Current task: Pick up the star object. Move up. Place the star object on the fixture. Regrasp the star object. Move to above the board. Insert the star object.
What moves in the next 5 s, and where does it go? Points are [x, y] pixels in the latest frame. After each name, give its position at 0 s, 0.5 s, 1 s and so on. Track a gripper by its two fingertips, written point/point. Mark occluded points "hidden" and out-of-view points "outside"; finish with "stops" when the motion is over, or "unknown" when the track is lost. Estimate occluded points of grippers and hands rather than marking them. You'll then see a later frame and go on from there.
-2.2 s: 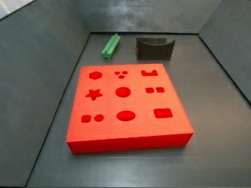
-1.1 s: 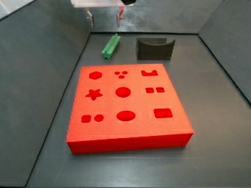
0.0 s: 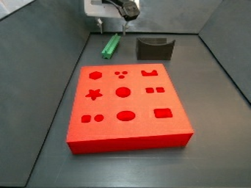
green star peg: [111, 46] [110, 46] [108, 46] [108, 46] [108, 46] [108, 46] [108, 46] [108, 44] [109, 43] [108, 30] [107, 15]
gripper: [124, 35]/[105, 34] [123, 41]/[104, 40] [118, 42]/[109, 41] [117, 42]/[109, 41] [117, 42]/[109, 41] [117, 42]/[109, 41] [117, 42]/[109, 41] [119, 41]/[110, 41] [118, 39]/[109, 38] [118, 28]/[109, 28] [118, 17]/[109, 16]

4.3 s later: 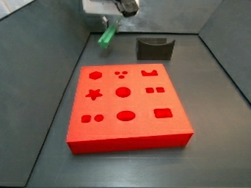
green star peg: [108, 35] [108, 21] [107, 7] [112, 4] [122, 9] [132, 13] [144, 11] [156, 0] [158, 6] [160, 11] [159, 21]
gripper: [118, 31]/[109, 31] [118, 22]/[109, 21] [118, 7]/[108, 7] outside [128, 6]/[117, 7] [139, 11]/[127, 11] [148, 9]/[137, 9] [155, 2]/[144, 3] [163, 2]/[151, 2] [160, 20]/[150, 20] [159, 38]/[149, 37]

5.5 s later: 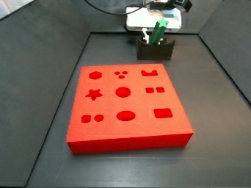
green star peg: [158, 33] [157, 39] stops
gripper: [159, 48]/[149, 48] [167, 40]/[145, 40] [170, 24]/[147, 23] [178, 9]/[151, 7] outside outside outside outside outside outside [176, 9]/[148, 8]

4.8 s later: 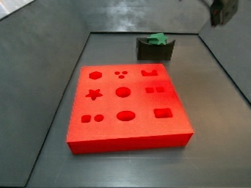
green star peg: [157, 39] [157, 39] [157, 39] [156, 33] [153, 19] [151, 6] hidden hidden hidden hidden [123, 0]
gripper: outside [173, 22]/[147, 22] [171, 38]/[146, 39] [162, 42]/[152, 42] [158, 26]/[147, 25] [156, 4]/[144, 3] outside outside outside outside outside

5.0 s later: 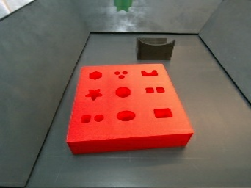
green star peg: [123, 0] [122, 0] [118, 5] [111, 18] [104, 31] [97, 44] [93, 52] [88, 59] [87, 63] stops
gripper: outside outside outside [121, 7]/[100, 4] [112, 21]/[93, 17] [101, 40]/[84, 35] [98, 54]/[81, 49] [92, 55]/[76, 50] [91, 57]/[75, 51] [90, 60]/[74, 54] [89, 60]/[73, 54]

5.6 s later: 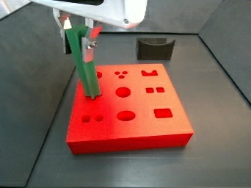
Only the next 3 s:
gripper: [89, 60]/[73, 54] [92, 58]/[78, 52] [92, 58]/[77, 52] [91, 58]/[77, 52] [91, 59]/[79, 52] [83, 59]/[71, 52] [85, 61]/[72, 54]

